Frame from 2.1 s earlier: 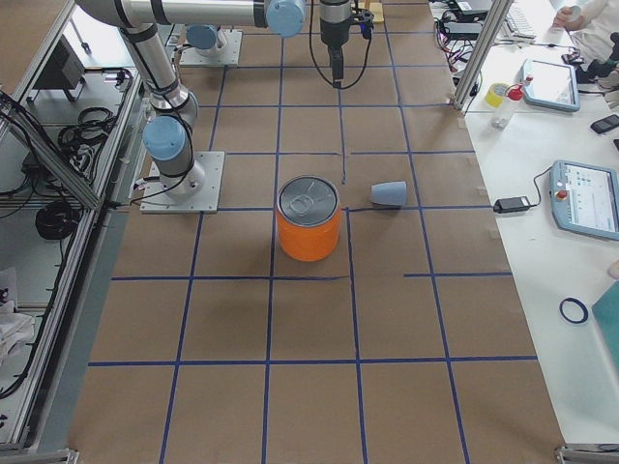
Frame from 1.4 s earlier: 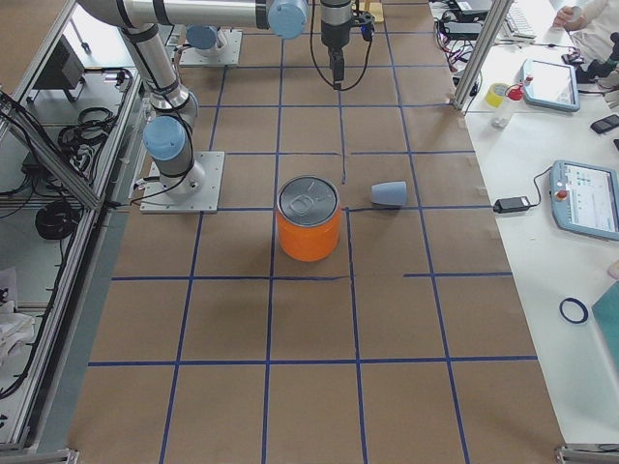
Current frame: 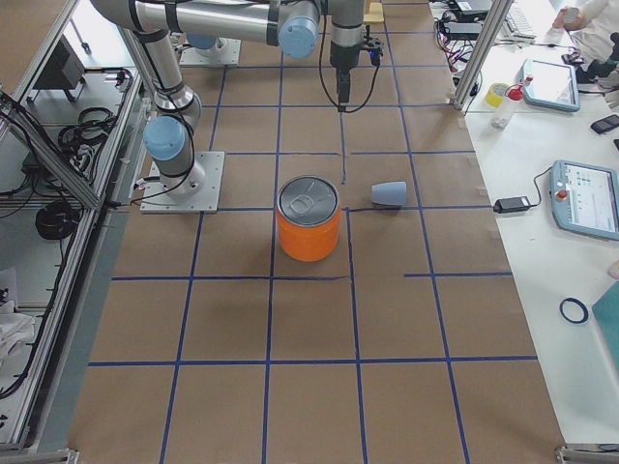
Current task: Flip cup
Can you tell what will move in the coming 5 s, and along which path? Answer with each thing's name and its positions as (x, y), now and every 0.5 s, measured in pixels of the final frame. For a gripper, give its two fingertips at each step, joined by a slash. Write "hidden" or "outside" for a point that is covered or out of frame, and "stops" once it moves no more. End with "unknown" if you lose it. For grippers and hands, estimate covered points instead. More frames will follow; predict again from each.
light blue cup: (389, 193) (389, 193) (389, 193) (389, 193) (389, 191) (394, 177) (399, 163) (402, 145) (387, 106) (376, 94) (366, 82)
robot's right gripper: (341, 96)/(342, 113) (364, 132)/(362, 149) (379, 152)/(378, 169) (380, 174)/(378, 192) (384, 183)/(382, 201) (383, 187)/(383, 205) (385, 187)/(386, 202) (391, 147)/(400, 158) (381, 108)/(397, 111) (366, 90)/(384, 86) (357, 85)/(374, 79)

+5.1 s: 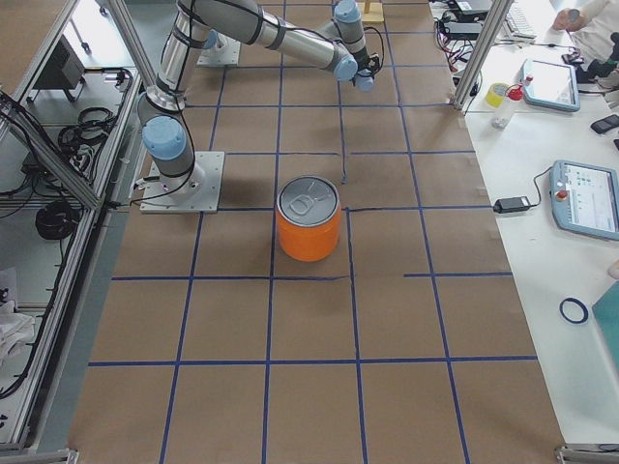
robot's left gripper: outside outside outside outside outside outside (344, 20)/(348, 22) (348, 51)/(355, 45) (350, 68)/(356, 62) (355, 68)/(356, 68) (370, 50)/(371, 49)
robot's right gripper: (355, 85)/(372, 79) (348, 85)/(364, 80) (346, 86)/(362, 81) (344, 87)/(361, 83) (343, 86)/(364, 81) (356, 69)/(378, 63) (375, 67)/(395, 71) (381, 86)/(389, 101) (350, 81)/(350, 99) (340, 79)/(339, 97) (339, 75)/(338, 94)

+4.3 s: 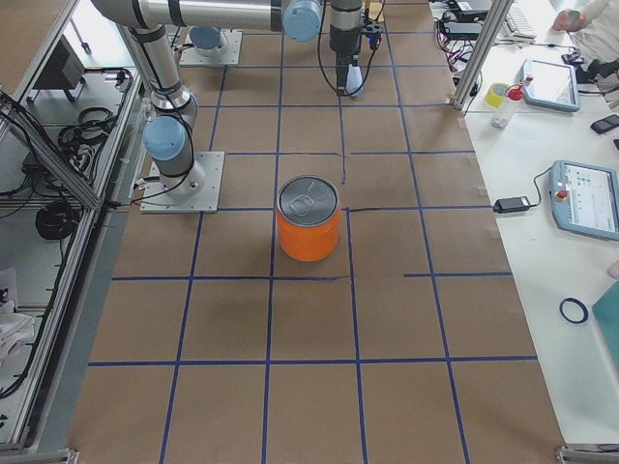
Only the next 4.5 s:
robot's left gripper: (353, 70)/(356, 66) (361, 63)/(361, 62) (377, 34)/(378, 34) (377, 26)/(377, 27) (372, 32)/(372, 33) (371, 30)/(371, 35) (374, 5)/(373, 18) outside outside outside

